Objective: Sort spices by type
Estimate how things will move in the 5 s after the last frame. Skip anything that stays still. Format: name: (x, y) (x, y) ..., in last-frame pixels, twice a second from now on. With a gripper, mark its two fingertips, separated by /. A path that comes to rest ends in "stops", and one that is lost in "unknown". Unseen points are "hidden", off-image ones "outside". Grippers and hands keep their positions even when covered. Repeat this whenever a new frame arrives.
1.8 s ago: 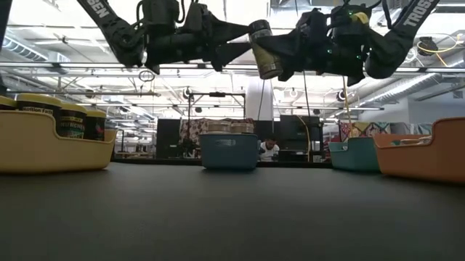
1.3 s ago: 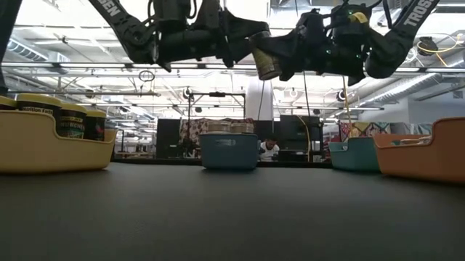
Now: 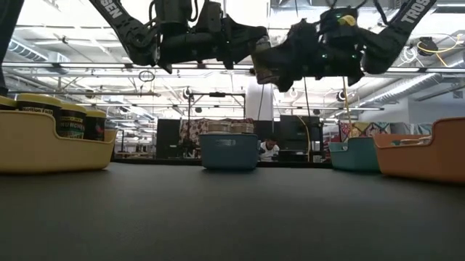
green spice jar with black lid: (263, 55) (238, 71) (228, 81) (232, 91) (240, 79) (243, 71) (244, 77) (244, 79) (257, 86) (281, 98) (307, 112)
left gripper: (267, 30)/(264, 43) (248, 48)/(246, 58) (241, 58)/(238, 67) (248, 67)/(241, 77) (255, 51)/(245, 65) (258, 40)/(246, 56) (262, 47)/(249, 63) (261, 48)/(248, 64) (244, 46)/(235, 62) (217, 45)/(214, 60) (195, 44)/(197, 59)
right gripper: (251, 55)/(250, 71) (255, 84)/(257, 80) (256, 66)/(246, 65) (253, 53)/(237, 52) (255, 53)/(239, 46) (257, 55)/(239, 41) (256, 64)/(239, 48) (253, 64)/(243, 52) (264, 72)/(259, 63) (284, 88)/(284, 80) (306, 103)/(311, 97)

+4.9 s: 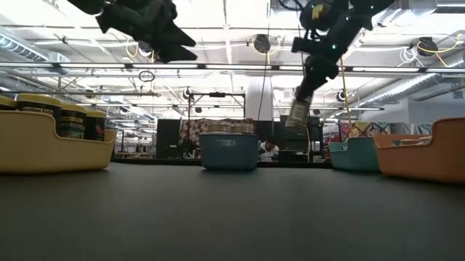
green spice jar with black lid: (299, 108) (339, 126) (348, 144) (352, 151) stops
left gripper: (196, 44)/(198, 58) (193, 47)/(194, 61) (193, 47)/(194, 61) (193, 47)/(194, 62) (193, 46)/(194, 62) (140, 47)/(150, 51) (94, 27)/(118, 17) (6, 13)/(40, 12) outside outside outside
right gripper: (299, 100)/(303, 94) (335, 116)/(342, 112) (341, 134)/(352, 131) (344, 144)/(354, 141) (340, 140)/(358, 138) (310, 115)/(302, 109) (255, 83)/(261, 73) (232, 39)/(236, 17) (205, 33)/(206, 18) (178, 27)/(177, 19) (173, 22)/(171, 15)

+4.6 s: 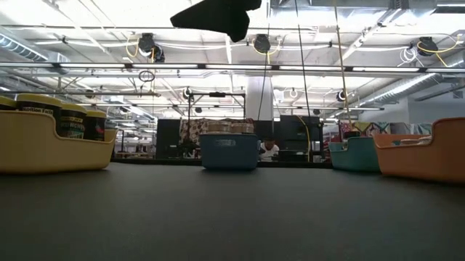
green spice jar with black lid: hidden hidden hidden hidden (86, 49) (168, 64) (241, 68) (295, 77) (297, 76) (300, 75) (301, 69)
left gripper: outside outside outside outside (67, 18)/(110, 28) (153, 48)/(175, 40) (230, 61)/(236, 52) (287, 72)/(288, 63) (288, 71)/(290, 62) (290, 70)/(292, 61) (278, 65)/(276, 56)
right gripper: (173, 25)/(171, 20) (173, 21)/(171, 14) (174, 21)/(172, 14) (194, 24)/(193, 15) (242, 28)/(244, 16) (282, 40)/(285, 35) (318, 55)/(320, 49) (324, 67)/(323, 60) (312, 71)/(313, 66) (300, 76)/(303, 72) (296, 72)/(300, 69)

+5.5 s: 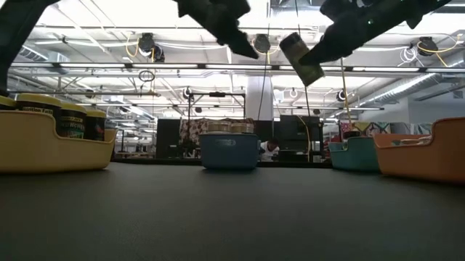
green spice jar with black lid: (302, 59) (283, 64) (264, 68) (246, 73) (235, 62) (234, 61) (234, 61) (233, 66) (229, 78) (226, 88) (225, 88)
left gripper: (257, 58)/(249, 48) (246, 57)/(238, 48) (234, 57)/(227, 48) (222, 56)/(216, 48) (230, 49)/(227, 56) (238, 43)/(234, 54) (242, 43)/(238, 53) (242, 49)/(237, 57) (239, 60)/(235, 68) (238, 70)/(234, 78) (239, 70)/(235, 78)
right gripper: (299, 62)/(303, 60) (279, 65)/(284, 66) (260, 69)/(265, 71) (240, 73)/(246, 76) (230, 62)/(235, 67) (228, 62)/(234, 67) (228, 62)/(234, 67) (233, 60)/(240, 71) (244, 57)/(251, 63) (253, 51)/(259, 53) (252, 48)/(257, 48)

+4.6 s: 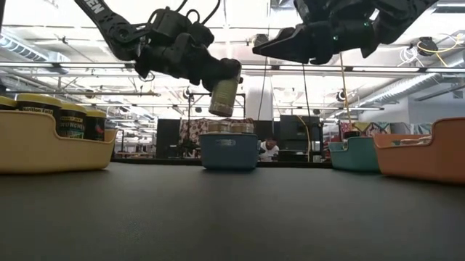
green spice jar with black lid: (226, 88) (225, 88) (232, 99) (231, 94) (226, 94) (221, 94) (216, 91) (214, 76) (216, 69) (227, 57) (232, 49)
left gripper: (238, 70)/(235, 78) (240, 70)/(235, 78) (246, 83)/(248, 92) (246, 78)/(249, 88) (242, 77)/(246, 89) (238, 77)/(244, 91) (235, 74)/(240, 90) (233, 52)/(243, 75) (237, 45)/(246, 69) (244, 36)/(250, 52) (248, 28)/(252, 41)
right gripper: (252, 50)/(259, 51) (251, 48)/(257, 48) (249, 48)/(253, 44) (264, 57)/(248, 51) (266, 48)/(246, 43) (267, 39)/(244, 35) (269, 32)/(243, 28) (260, 51)/(233, 36) (255, 49)/(234, 32) (252, 21)/(253, 19) (247, 11)/(255, 17)

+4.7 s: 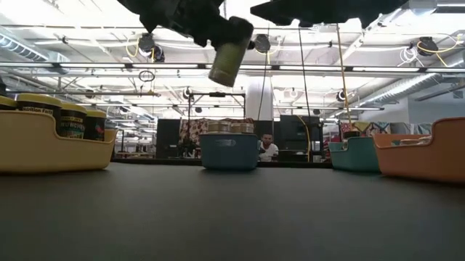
green spice jar with black lid: (231, 52) (233, 46) (235, 42) (232, 47) (236, 52) (270, 78) (325, 104) (351, 120) (360, 139) (365, 149) (368, 149)
left gripper: (247, 33)/(252, 45) (248, 25)/(253, 38) (249, 20)/(253, 34) (246, 24)/(253, 38) (239, 27)/(244, 37) (216, 51)/(210, 42) (198, 69)/(199, 65) (189, 60)/(191, 58) (191, 54)/(193, 51) stops
right gripper: (251, 9)/(261, 15) (244, 11)/(251, 19) (238, 14)/(242, 22) (239, 18)/(235, 26) (241, 26)/(238, 30) (266, 58)/(269, 55) (315, 89)/(322, 85) (340, 109)/(351, 104) (349, 127)/(361, 122) (355, 135)/(369, 130) (343, 123)/(354, 118)

